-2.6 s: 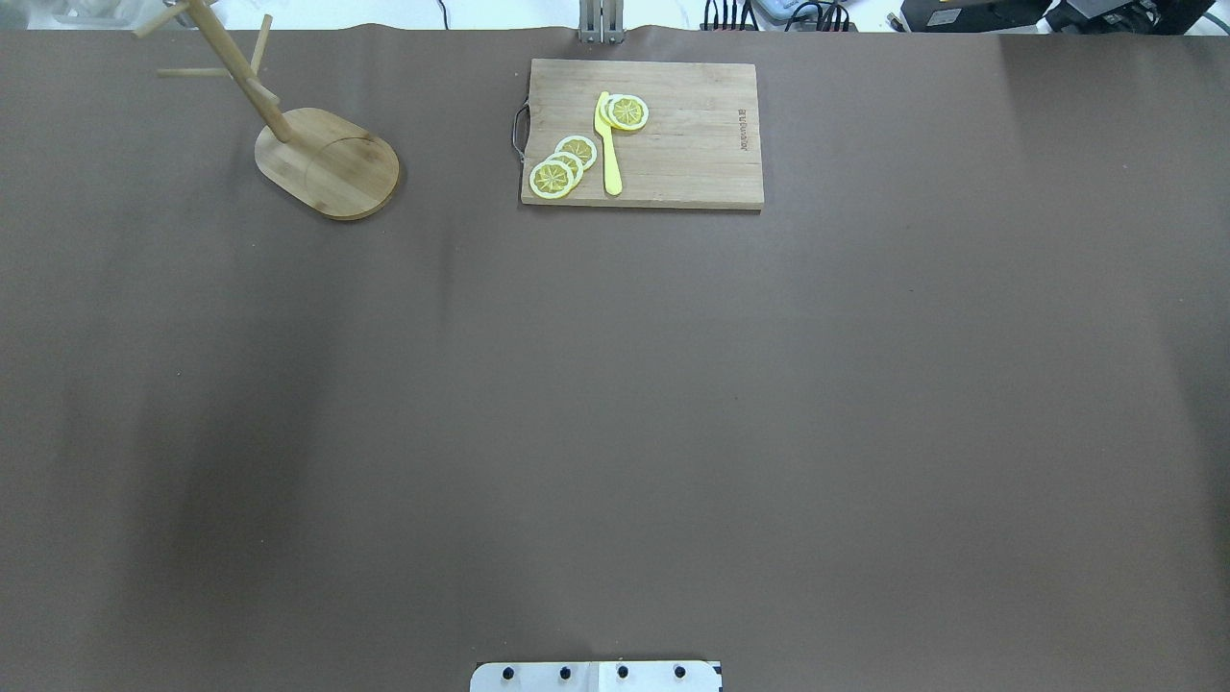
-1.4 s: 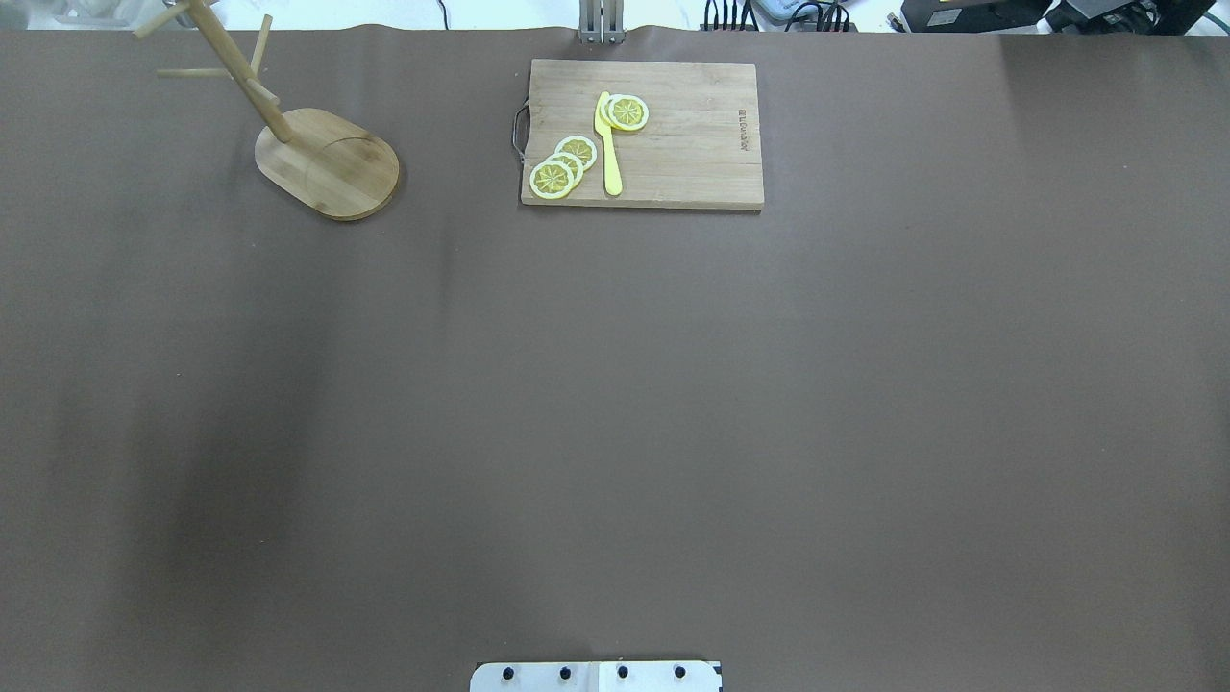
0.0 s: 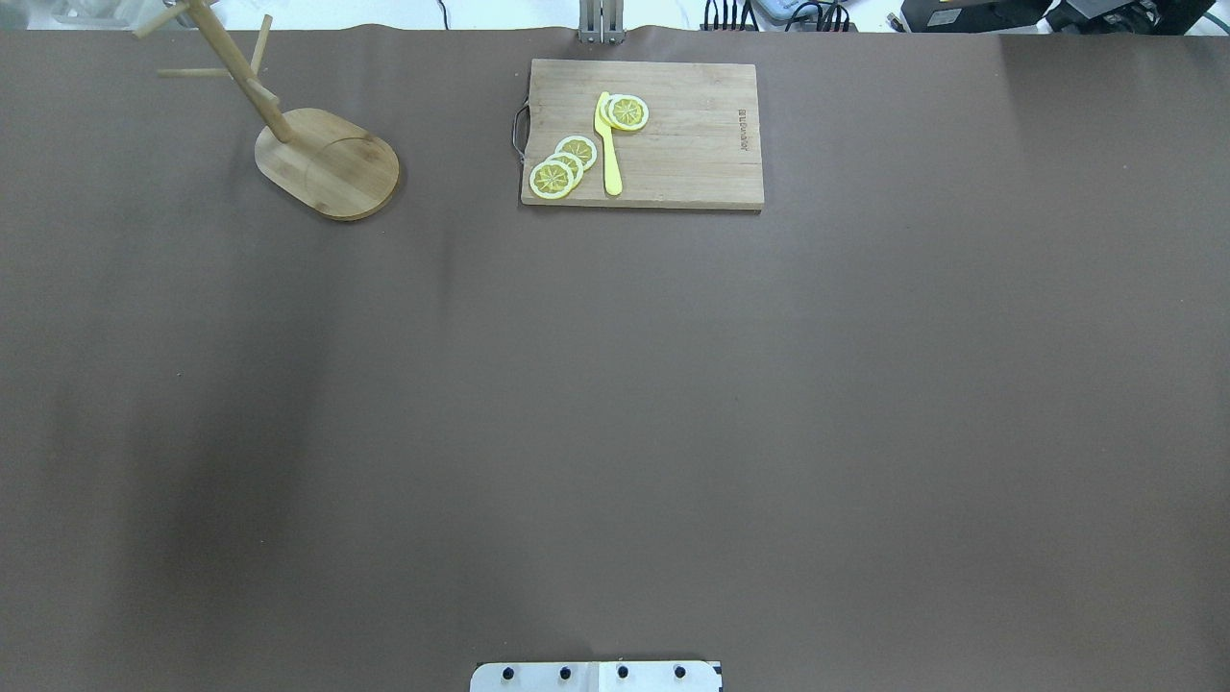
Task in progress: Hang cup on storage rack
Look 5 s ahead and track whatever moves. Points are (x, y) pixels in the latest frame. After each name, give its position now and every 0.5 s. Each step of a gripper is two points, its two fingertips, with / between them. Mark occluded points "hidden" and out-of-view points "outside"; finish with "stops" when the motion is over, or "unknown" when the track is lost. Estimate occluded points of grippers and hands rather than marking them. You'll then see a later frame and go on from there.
blue mug with yellow interior: hidden hidden hidden hidden (1189, 254) (978, 179) (733, 241) (594, 278) (569, 302) (581, 333) (594, 346)
robot's right gripper: outside outside outside outside outside (1025, 196)/(1029, 198) (753, 267)/(756, 269) (626, 297)/(628, 299) (604, 320)/(605, 322) (612, 351)/(613, 353) (612, 347)/(625, 362)

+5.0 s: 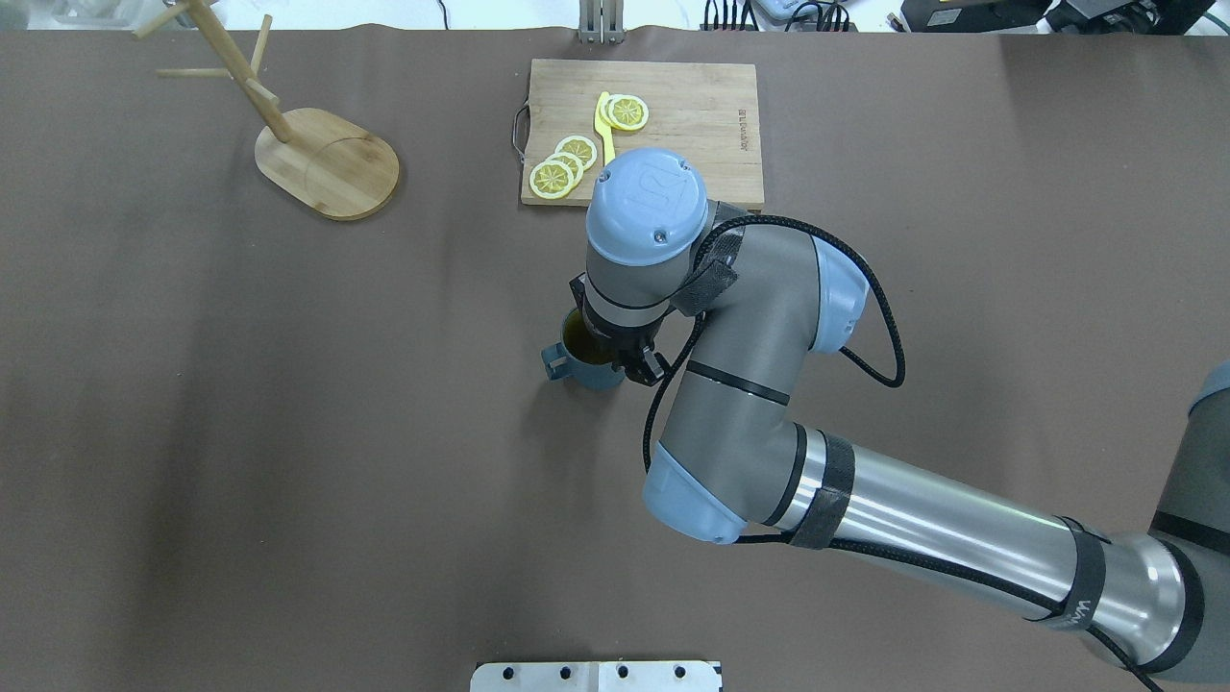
blue mug with yellow interior: (594, 346) (594, 346) (594, 346) (594, 346) (594, 346) (594, 346) (594, 346) (594, 346) (596, 346) (606, 327) (574, 233)
robot's left gripper: outside outside outside (96, 161)/(145, 201) (322, 230)/(361, 274) (462, 312)/(500, 360) (503, 349)/(541, 401) (539, 349)/(578, 399) (551, 352)/(578, 386) (571, 349)/(580, 361) (577, 295)/(590, 303)
robot's right gripper: (614, 350)/(622, 360) (599, 320)/(647, 370) (664, 282)/(736, 327) (732, 244)/(810, 279) (787, 219)/(867, 247) (803, 212)/(884, 234) (801, 208)/(880, 231) (802, 208)/(880, 230) (801, 208)/(879, 230) (800, 207)/(879, 230) (809, 194)/(887, 218)

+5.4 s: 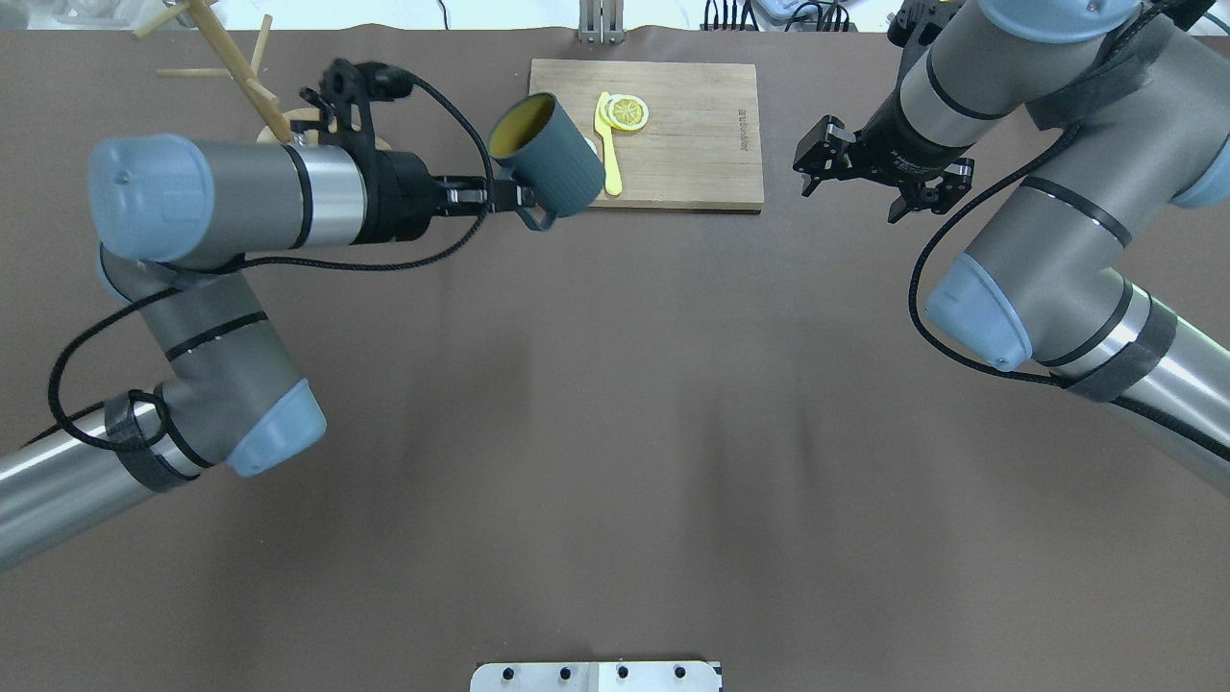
blue mug with yellow interior: (546, 158) (453, 54) (396, 23) hidden hidden hidden hidden hidden hidden (295, 4) (293, 8)
robot's left gripper: (517, 197)/(530, 197) (431, 92)/(443, 82) (377, 58)/(385, 43) (350, 20)/(353, 2) outside outside outside outside outside outside (283, 6)/outside
robot's right gripper: (811, 191)/(889, 213) (835, 176)/(916, 189) (878, 163)/(958, 167) stops

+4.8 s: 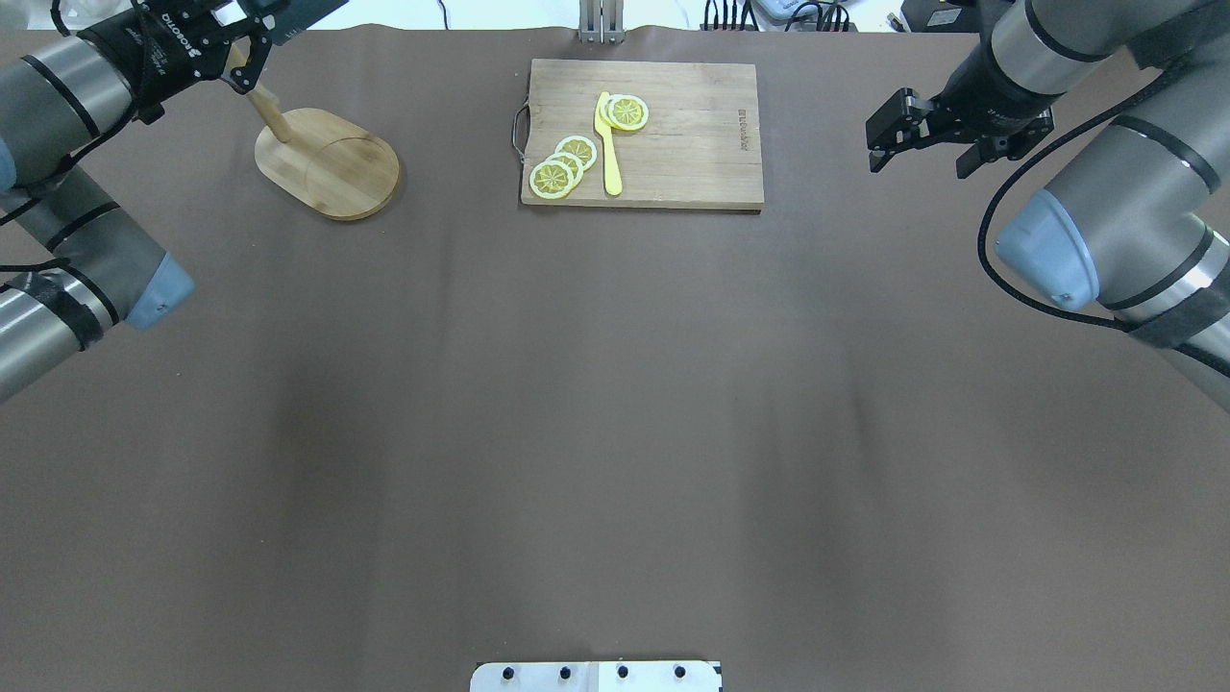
blue mug with yellow interior: (296, 6) (286, 11) (277, 14) (269, 17) (264, 17) stops
robot's left gripper: (287, 3)/outside (275, 12)/outside (262, 23)/(249, 5) (259, 22)/(246, 4) (255, 20)/(241, 3) (255, 28)/outside (229, 33)/outside (77, 22)/outside outside outside outside
robot's right gripper: (876, 166)/(956, 171) (876, 166)/(956, 171) (875, 166)/(955, 171) (875, 166)/(955, 170) (875, 166)/(955, 171) (872, 165)/(953, 170) (872, 164)/(952, 168) (874, 164)/(955, 169) (891, 167)/(972, 173) (973, 156)/(1055, 166) (1143, 149)/outside

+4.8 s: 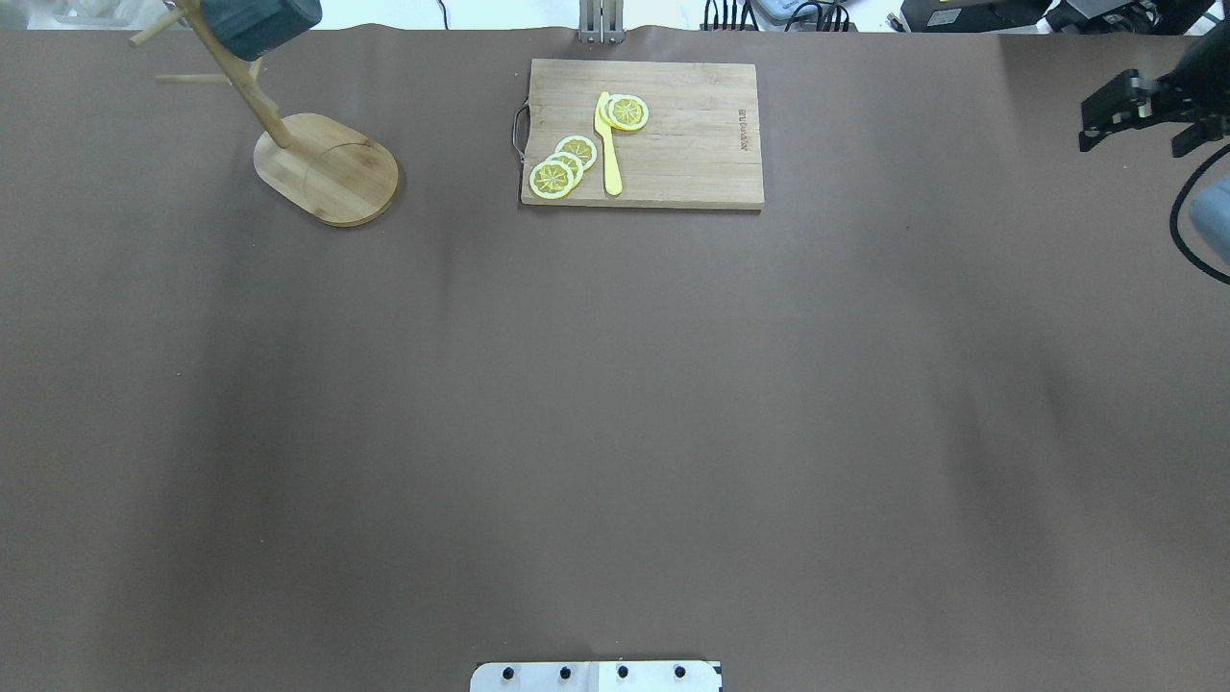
robot's right gripper: (1083, 143)/(1171, 147) (1223, 175)/outside outside outside outside outside outside outside stops

